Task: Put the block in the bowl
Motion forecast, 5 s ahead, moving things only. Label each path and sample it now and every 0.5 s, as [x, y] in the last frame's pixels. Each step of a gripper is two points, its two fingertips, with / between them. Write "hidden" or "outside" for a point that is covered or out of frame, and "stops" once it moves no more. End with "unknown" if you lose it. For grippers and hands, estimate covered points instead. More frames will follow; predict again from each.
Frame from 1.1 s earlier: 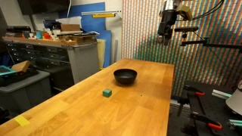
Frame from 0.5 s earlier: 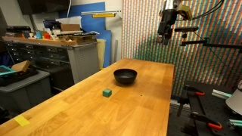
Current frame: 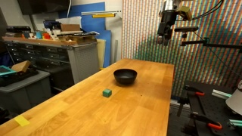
green block: [107, 93] [107, 93] [107, 93] [107, 93] [107, 93] [107, 93] [108, 93] [107, 91] [106, 83] [108, 71] [116, 67]
gripper: [165, 46]/[160, 44] [159, 49]/[154, 49] [146, 56]/[139, 57] [131, 65]/[123, 68] [115, 72]/[106, 77] [112, 82]/[105, 89] [112, 90]/[107, 97] [109, 91]/[106, 94] [107, 84]/[105, 87] [108, 70]/[105, 73] [118, 66]/[115, 68]

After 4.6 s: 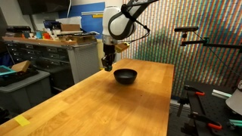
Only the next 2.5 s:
green block: [109, 68] [118, 67] [121, 70] [124, 74] [126, 77] [126, 77]
gripper: [110, 68]/[107, 71] [119, 66]/[116, 68] [125, 71]/[122, 73] [128, 74]/[125, 77] [129, 69]/[123, 74] [129, 64]/[122, 68]

